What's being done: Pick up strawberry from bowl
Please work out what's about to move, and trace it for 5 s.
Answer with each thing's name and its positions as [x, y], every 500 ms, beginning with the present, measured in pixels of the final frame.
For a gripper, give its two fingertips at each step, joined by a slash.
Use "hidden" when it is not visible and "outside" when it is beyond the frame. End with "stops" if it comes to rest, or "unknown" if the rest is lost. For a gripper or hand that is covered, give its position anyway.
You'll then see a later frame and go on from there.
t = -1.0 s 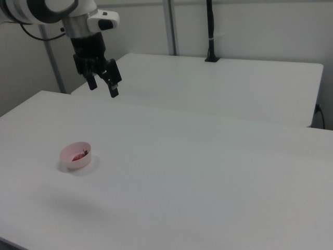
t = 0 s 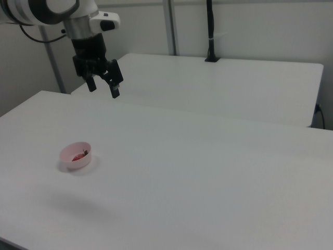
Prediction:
red strawberry: [80, 157] [80, 157] [80, 157] [80, 157] [79, 157] [79, 155] [78, 152] [82, 163] [89, 179] [95, 196] [98, 204]
gripper: [114, 97]/[93, 91] [104, 106]/[80, 104] [84, 134]/[66, 129] [86, 150]/[71, 145] [82, 156]/[71, 152] [84, 160]/[74, 157] [83, 156]/[76, 154] [86, 142]/[79, 140] [91, 163]/[83, 162] [105, 178]/[89, 177] [112, 146]/[94, 144]

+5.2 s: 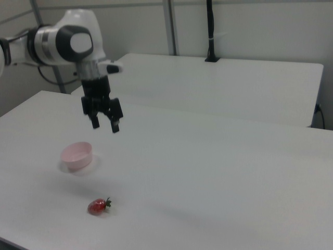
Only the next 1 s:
gripper: [115, 131]/[97, 127] [125, 99]/[108, 91] [128, 90]/[110, 82]

